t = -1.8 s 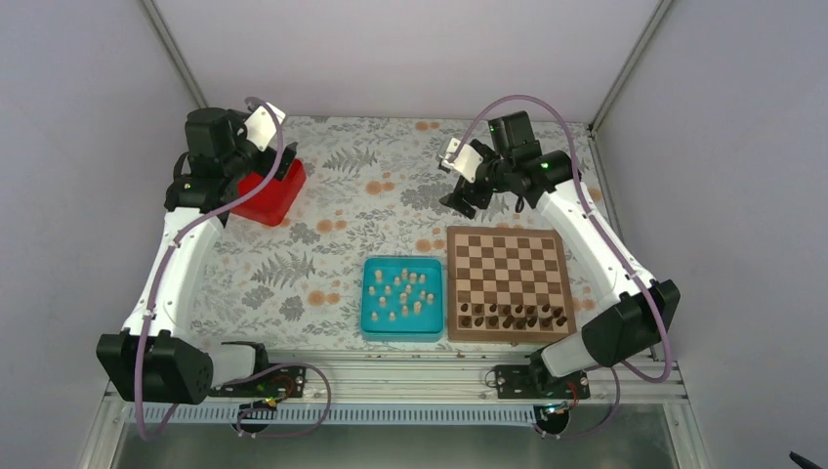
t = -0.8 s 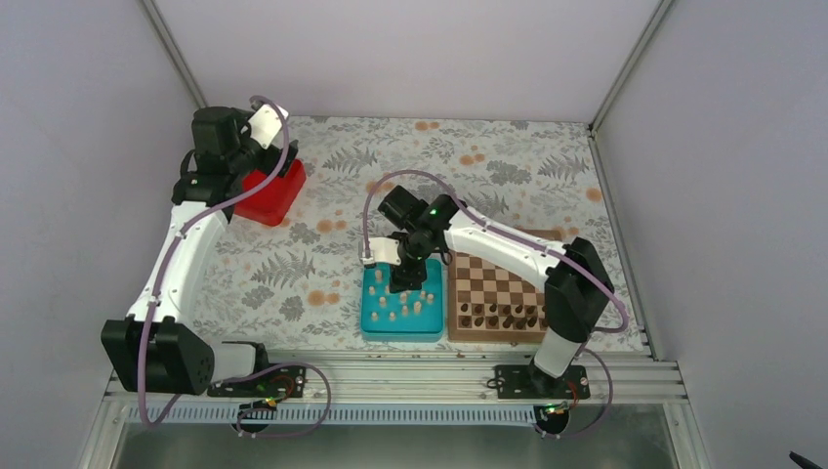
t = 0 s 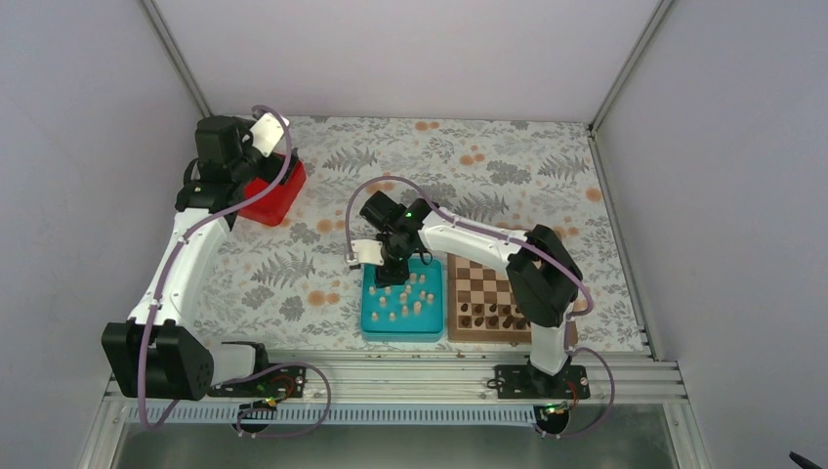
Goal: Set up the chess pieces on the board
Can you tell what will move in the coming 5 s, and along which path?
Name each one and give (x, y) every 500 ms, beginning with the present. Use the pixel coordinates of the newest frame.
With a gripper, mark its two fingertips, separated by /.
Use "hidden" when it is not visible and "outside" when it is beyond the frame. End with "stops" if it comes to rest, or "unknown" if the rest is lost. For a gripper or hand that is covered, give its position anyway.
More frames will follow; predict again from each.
robot's right gripper: (378, 287)/(377, 265) (377, 284)/(377, 267) (377, 278)/(377, 272) (379, 268)/(379, 263) (452, 210)/(454, 205) (509, 227)/(512, 223) (517, 235)/(519, 231) (514, 238)/(517, 235) (512, 236)/(515, 233) (510, 240)/(520, 227) (433, 237)/(437, 217)

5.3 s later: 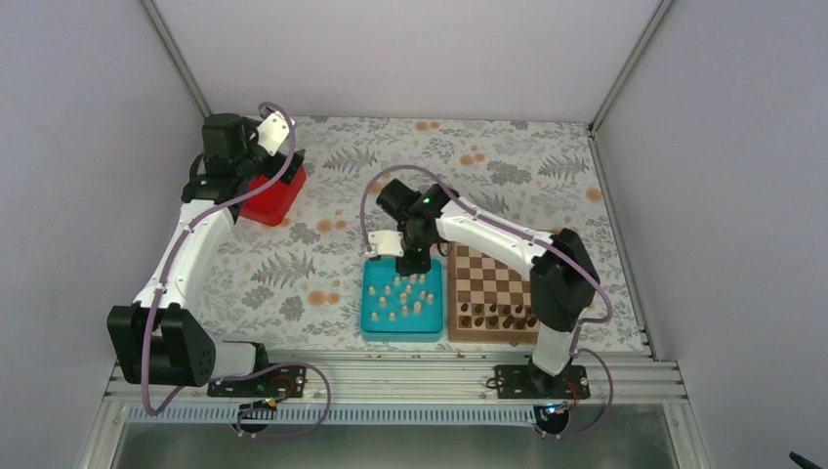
light wooden chess piece: (413, 277) hidden hidden hidden (415, 268) hidden hidden hidden hidden (475, 238) hidden
robot's right gripper: (404, 274)/(404, 256) (411, 283)/(411, 269) (413, 285)/(413, 273) (414, 280)/(414, 273) (414, 278)/(414, 275) (442, 229)/(443, 227) (474, 237)/(475, 235) (477, 237)/(478, 235) (475, 241)/(480, 230) (444, 236)/(449, 219) (405, 286)/(404, 273)

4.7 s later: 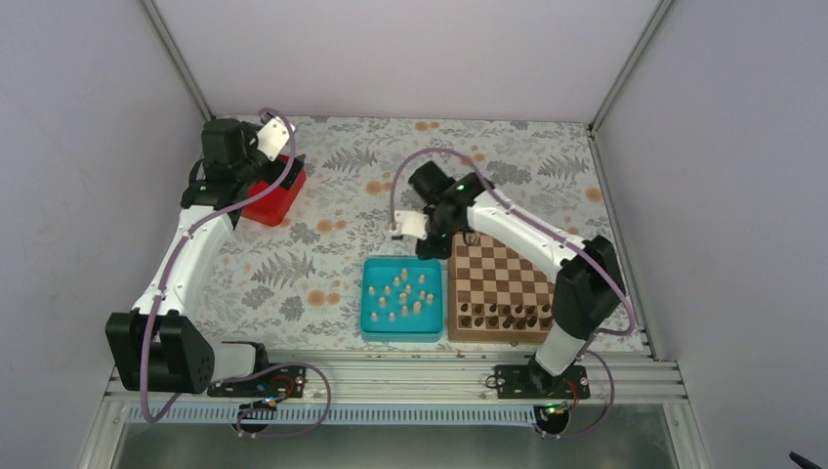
robot's right gripper: (422, 257)/(424, 240) (402, 288)/(401, 279) (404, 296)/(403, 287) (403, 298)/(402, 288) (401, 300)/(401, 294) (403, 280)/(403, 277) (506, 212)/(508, 210) (529, 240)/(531, 239) (534, 242)/(536, 241) stops

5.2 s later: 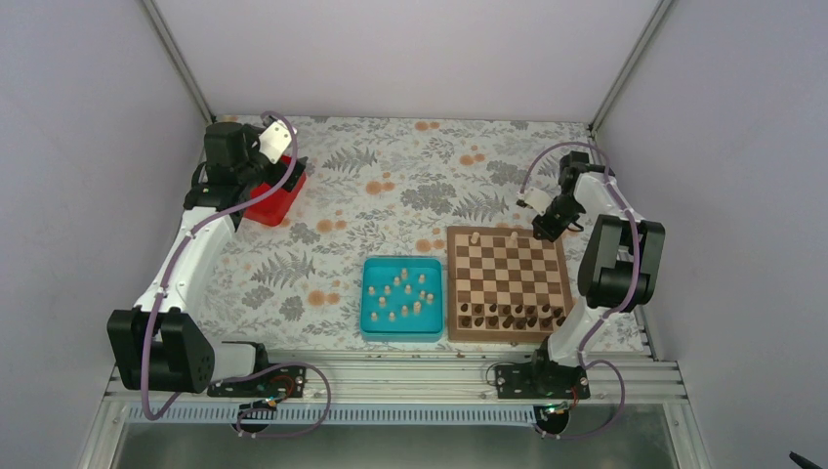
robot's right gripper: (537, 237)/(539, 235) (534, 240)/(541, 232) (505, 206)/(516, 189) (412, 283)/(411, 264) (421, 310)/(419, 288) (417, 309)/(415, 293) (417, 310)/(416, 299) (416, 306)/(415, 300) (466, 227)/(468, 222) (507, 227)/(509, 222) (501, 233)/(504, 228)

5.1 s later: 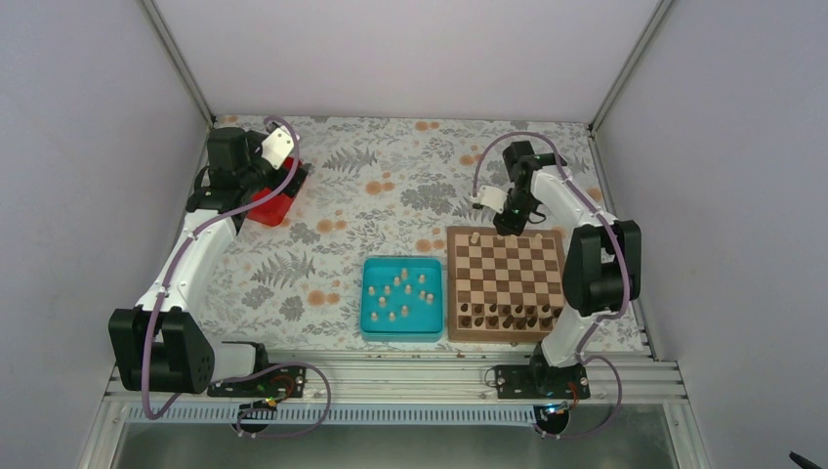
robot's right gripper: (501, 233)/(503, 229) (500, 236)/(502, 231) (499, 237)/(502, 233) (499, 240)/(503, 232) (497, 230)/(505, 214) (429, 251)/(430, 230) (407, 284)/(405, 264) (404, 280)/(402, 262) (405, 283)/(403, 265) (403, 279)/(402, 269) (403, 277)/(403, 272)

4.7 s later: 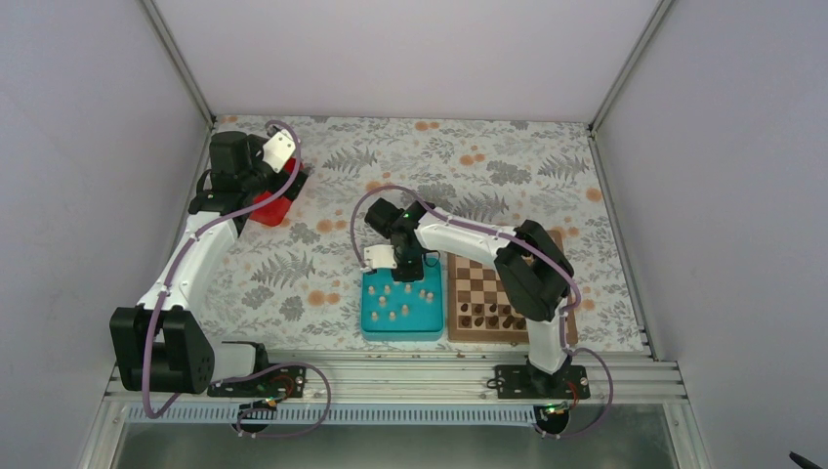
robot's right gripper: (403, 277)/(402, 271) (404, 269)/(403, 264) (455, 217)/(456, 213) (466, 227)/(467, 224) (481, 227)/(483, 224) (486, 228)/(487, 225) (487, 229)/(488, 226) (480, 234)/(482, 230) (481, 231)/(482, 227) (522, 213)/(524, 211) (546, 226)/(549, 224)

